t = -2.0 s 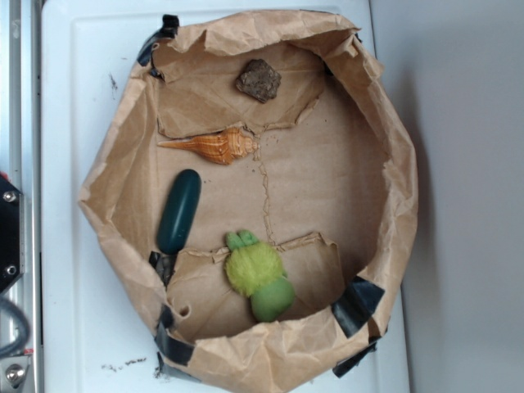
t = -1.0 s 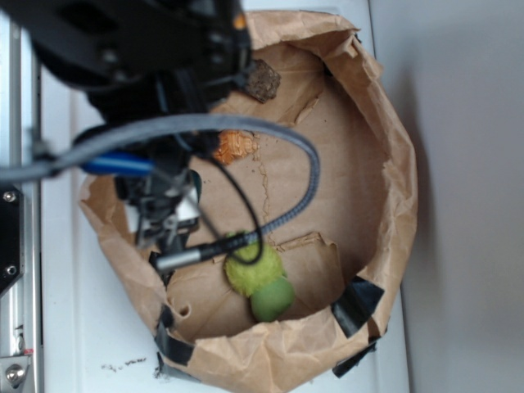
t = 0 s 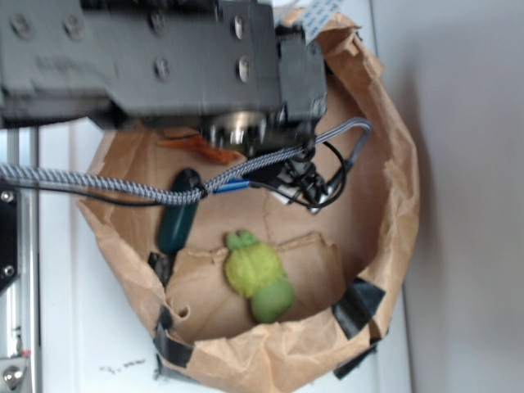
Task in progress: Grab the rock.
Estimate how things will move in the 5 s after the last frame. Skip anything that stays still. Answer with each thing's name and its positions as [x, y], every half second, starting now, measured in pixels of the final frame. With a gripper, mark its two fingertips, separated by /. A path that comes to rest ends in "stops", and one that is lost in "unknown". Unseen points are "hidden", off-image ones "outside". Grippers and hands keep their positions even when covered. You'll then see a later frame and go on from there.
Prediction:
robot gripper: [291, 187]/[233, 123] [289, 182]/[229, 126] [299, 177]/[241, 123] [326, 166]/[271, 115] [327, 127]/[266, 78] [319, 115]/[259, 71] [301, 115]/[250, 72] [280, 130]/[234, 87] [248, 146]/[176, 113] [271, 116]/[217, 73] [299, 98]/[250, 61]

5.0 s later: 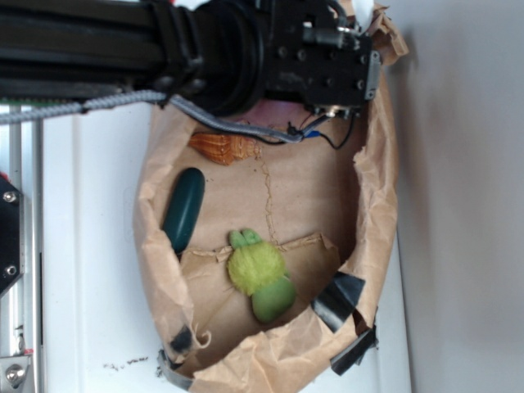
robot gripper: [299, 98]/[250, 61] [291, 98]/[256, 70] [282, 98]/[262, 78] [296, 129]/[265, 98] [274, 157]/[225, 102] [300, 127]/[239, 78] [313, 100]/[250, 61] [304, 99]/[247, 63] [300, 100]/[244, 66] [301, 103]/[238, 70] [291, 106]/[223, 72]

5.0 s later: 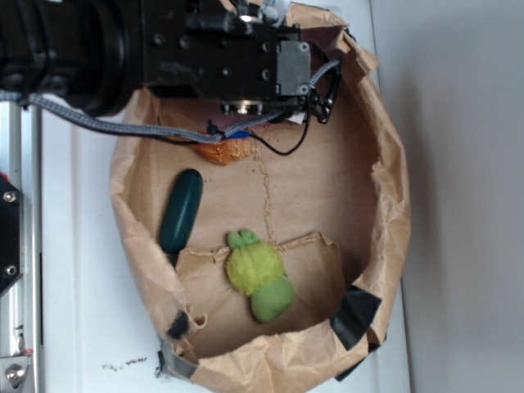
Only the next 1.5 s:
robot gripper: [291, 106]/[223, 72] [285, 94]/[230, 70] [277, 91]/[237, 71] [265, 96]/[230, 78]

